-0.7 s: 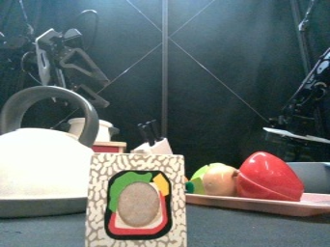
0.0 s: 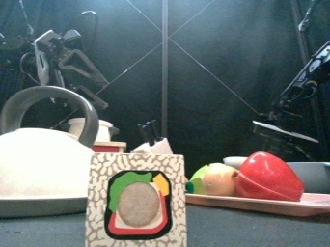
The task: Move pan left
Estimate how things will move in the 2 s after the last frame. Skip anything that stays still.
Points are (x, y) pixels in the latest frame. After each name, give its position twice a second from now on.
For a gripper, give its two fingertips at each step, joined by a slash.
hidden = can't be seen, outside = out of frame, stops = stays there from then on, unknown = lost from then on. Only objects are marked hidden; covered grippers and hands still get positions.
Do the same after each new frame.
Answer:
small white pan: (249, 166) (234, 170) (219, 173) (217, 175) (217, 175)
right gripper: (268, 166)/(271, 168) (253, 169)/(257, 170) (238, 171)/(242, 173) (234, 171)/(245, 177) (232, 166)/(250, 176)

